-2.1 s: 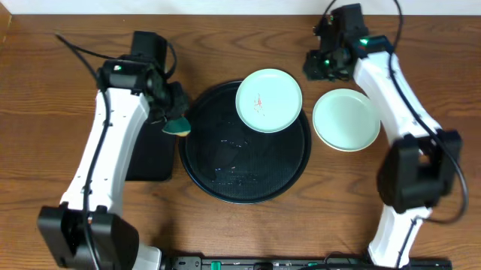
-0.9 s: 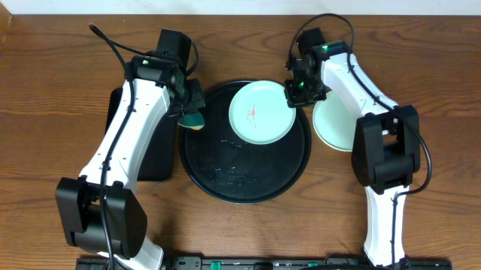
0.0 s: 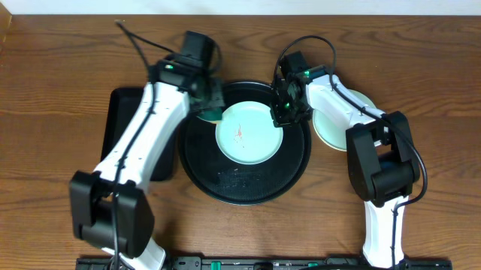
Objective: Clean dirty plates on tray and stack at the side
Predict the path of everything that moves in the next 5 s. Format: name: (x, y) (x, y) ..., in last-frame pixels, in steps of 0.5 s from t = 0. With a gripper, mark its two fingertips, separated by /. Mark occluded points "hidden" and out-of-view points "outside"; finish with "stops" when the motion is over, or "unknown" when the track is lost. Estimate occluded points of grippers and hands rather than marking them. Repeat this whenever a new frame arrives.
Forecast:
green and yellow sponge: (210, 113) (229, 132) (241, 137) (244, 140) (247, 138) (234, 143) (234, 142) (235, 132) (217, 114) (223, 125) (230, 137)
robot's left gripper: (208, 101)/(211, 100) (227, 124)/(229, 124) (243, 130)/(245, 131) (239, 135)/(242, 135) (247, 128)/(249, 128) (228, 140)/(230, 140) (228, 131)/(230, 131) (244, 130)/(246, 130) (210, 95)/(212, 95) (226, 123)/(228, 123) (241, 133)/(243, 133)

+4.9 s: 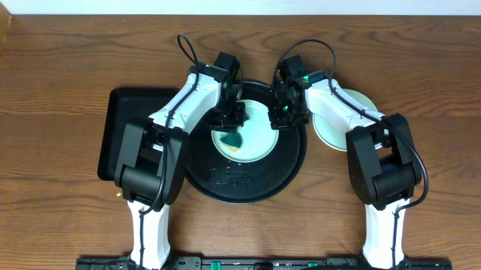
mint green plate: (245, 131) (245, 131) (245, 131) (245, 131) (247, 118) (241, 90) (247, 70) (246, 100) (294, 95) (337, 97) (347, 116)
green and yellow sponge: (231, 137) (228, 136) (240, 139) (198, 110) (167, 92) (158, 93) (159, 94) (159, 94) (159, 94) (159, 94) (154, 97)
robot's left gripper: (234, 131)/(236, 131) (226, 127)/(228, 127) (244, 132)/(246, 132) (211, 106)/(213, 105) (155, 81)/(157, 80) stops
robot's right gripper: (275, 127)/(275, 127) (275, 127)/(275, 127) (275, 127)/(275, 127) (274, 126)/(274, 126) (283, 104)/(283, 104) (268, 82)/(268, 82) (268, 65)/(268, 65) (271, 90)/(271, 90) (303, 86)/(303, 86) (390, 102)/(390, 102) (375, 120)/(387, 124)

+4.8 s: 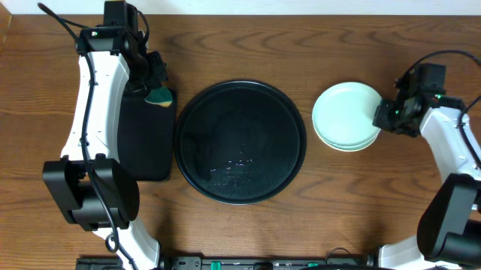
green and yellow sponge: (159, 94) (147, 103) (134, 120) (139, 134) stops
robot's left gripper: (154, 85)/(156, 84) (142, 94)/(144, 93) (130, 114)/(132, 113) (124, 127)/(143, 117) (99, 85)/(128, 71) stops
robot's right gripper: (382, 120)/(382, 120) (369, 120)/(385, 126) (342, 107)/(367, 111) (341, 112)/(365, 115) (357, 70)/(400, 74) (389, 53)/(443, 55) (401, 50)/(461, 50) (416, 80)/(479, 81) (371, 135)/(419, 132) (357, 147)/(401, 144) (355, 154)/(397, 152)

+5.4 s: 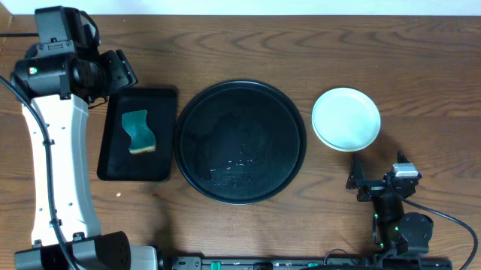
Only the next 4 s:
robot's left gripper: (100, 86)/(128, 72) (100, 86)/(128, 72) (95, 86)/(128, 75) (121, 136)/(152, 131) (130, 156)/(160, 153) stops

